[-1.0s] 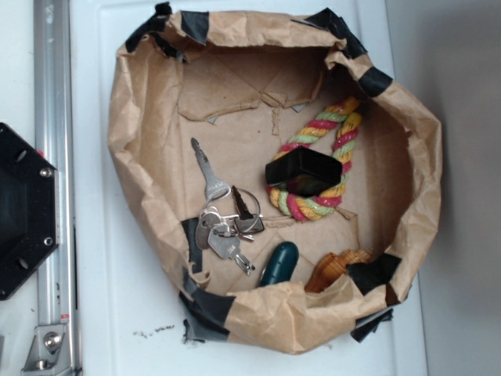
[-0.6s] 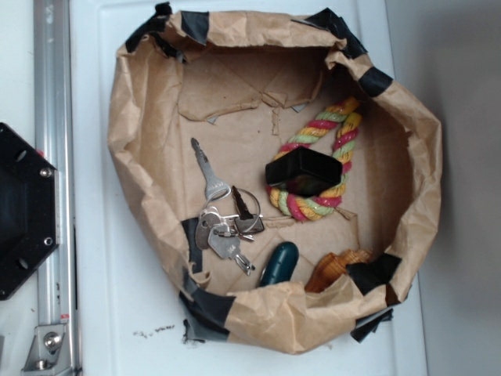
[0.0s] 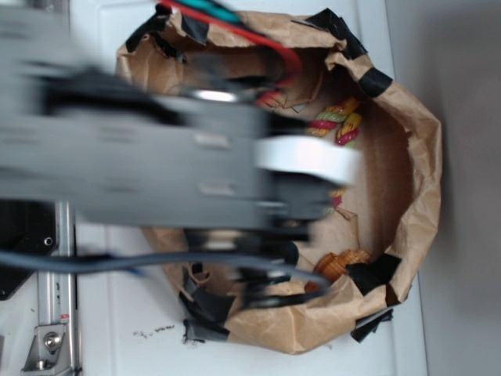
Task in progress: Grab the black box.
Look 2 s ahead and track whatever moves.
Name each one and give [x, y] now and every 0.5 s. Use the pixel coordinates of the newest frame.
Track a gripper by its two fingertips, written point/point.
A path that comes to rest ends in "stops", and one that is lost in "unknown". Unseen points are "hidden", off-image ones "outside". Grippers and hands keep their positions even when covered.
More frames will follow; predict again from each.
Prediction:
black robot gripper: [252, 270]/[250, 137] [318, 231]/[328, 123] [311, 219]/[322, 130] [304, 208]/[316, 137] [297, 196]/[311, 144]

